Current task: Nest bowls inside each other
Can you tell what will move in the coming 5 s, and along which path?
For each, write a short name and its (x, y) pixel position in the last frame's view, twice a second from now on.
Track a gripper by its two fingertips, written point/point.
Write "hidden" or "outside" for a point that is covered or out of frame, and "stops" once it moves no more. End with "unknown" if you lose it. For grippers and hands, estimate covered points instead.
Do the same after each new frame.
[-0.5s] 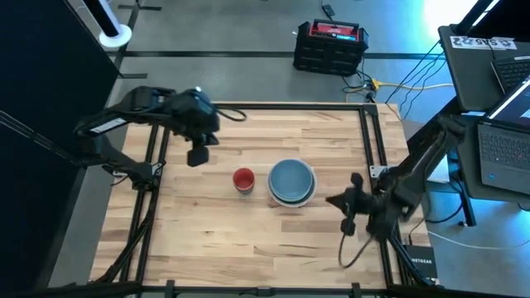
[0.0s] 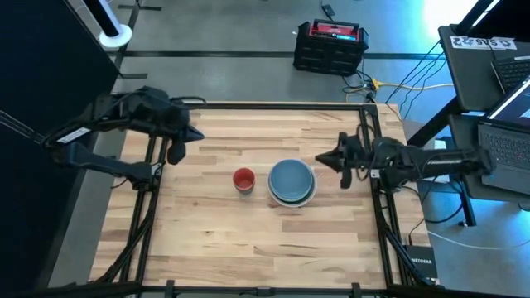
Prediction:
robot's left gripper: (204, 136)/(204, 136) (189, 135)/(189, 135) (187, 147)/(187, 147) (184, 154)/(184, 154) (189, 158)/(189, 158) (197, 159)/(197, 159) (203, 162)/(203, 162) (206, 166)/(206, 166) stops
robot's right gripper: (319, 157)/(319, 157) (343, 138)/(343, 138) (337, 144)/(337, 144) (329, 156)/(329, 156) (326, 169)/(326, 169) stops

